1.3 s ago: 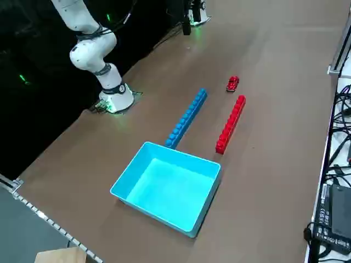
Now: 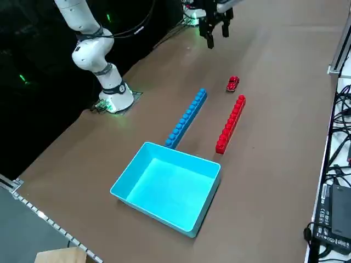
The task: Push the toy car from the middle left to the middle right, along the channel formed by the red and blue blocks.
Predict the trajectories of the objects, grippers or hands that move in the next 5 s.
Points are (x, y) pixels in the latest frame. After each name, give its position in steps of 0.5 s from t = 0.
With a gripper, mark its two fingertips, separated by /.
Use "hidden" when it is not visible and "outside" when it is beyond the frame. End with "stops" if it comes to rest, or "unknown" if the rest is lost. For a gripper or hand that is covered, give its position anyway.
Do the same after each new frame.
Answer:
gripper: (211, 48)/(226, 38) (214, 56)/(231, 48) (219, 62)/(237, 57) (223, 72)/(240, 70) (226, 78)/(239, 77) (227, 80)/(239, 80) (228, 82)/(239, 81) stops

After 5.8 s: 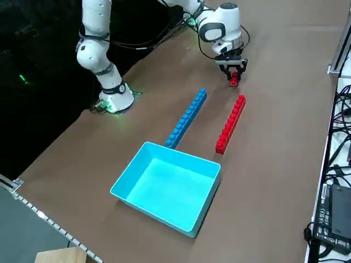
red toy car: (234, 79) (235, 77) (236, 75) (236, 74) (236, 74) (237, 74) (237, 73) (238, 72) (238, 72) (237, 74) (229, 91)
gripper: (230, 80)/(238, 80) (231, 77)/(239, 77) (232, 76)/(240, 76) (232, 75)/(240, 75) (232, 75)/(240, 75) (233, 74)/(240, 75) (233, 74)/(241, 74) (234, 72)/(241, 73) (234, 72)/(242, 72) (229, 73)/(244, 74) (229, 65)/(245, 67)

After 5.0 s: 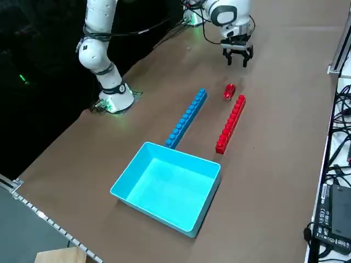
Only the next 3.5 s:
red toy car: (229, 91) (215, 125) (204, 153) stops
gripper: (229, 65)/(245, 67) (230, 56)/(246, 58) (230, 50)/(247, 51) (229, 40)/(248, 38) (221, 36)/(240, 30) (216, 32)/(233, 22) (213, 32)/(226, 20) (207, 30)/(217, 17)

